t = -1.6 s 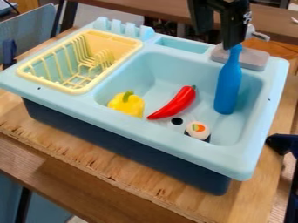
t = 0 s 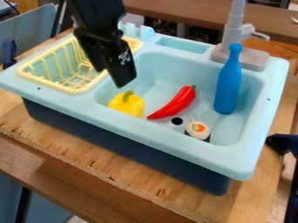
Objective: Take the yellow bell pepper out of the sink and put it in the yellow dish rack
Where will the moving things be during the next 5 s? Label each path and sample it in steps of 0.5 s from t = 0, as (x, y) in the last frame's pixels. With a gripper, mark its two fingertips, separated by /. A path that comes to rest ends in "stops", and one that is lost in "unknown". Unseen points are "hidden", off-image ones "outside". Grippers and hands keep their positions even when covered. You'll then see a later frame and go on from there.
yellow bell pepper: (126, 109) (126, 109) (126, 109) (126, 108) (125, 96) (124, 69) (99, 47) (84, 56) (70, 65) (65, 69) (67, 71)
black robot gripper: (102, 69)/(126, 85) (111, 85)/(132, 102) (122, 92)/(139, 107) (127, 94)/(135, 100) (118, 80)/(124, 83) (109, 51)/(114, 53) (84, 28)/(88, 30) (71, 36)/(76, 39) (58, 45)/(63, 47) (52, 48)/(62, 52) (50, 48)/(69, 54)

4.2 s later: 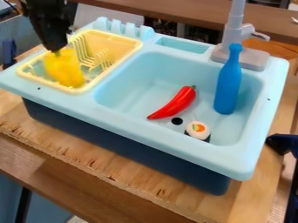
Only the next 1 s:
black robot gripper: (53, 48)/(58, 51) (51, 48)/(65, 53) (50, 48)/(72, 55)

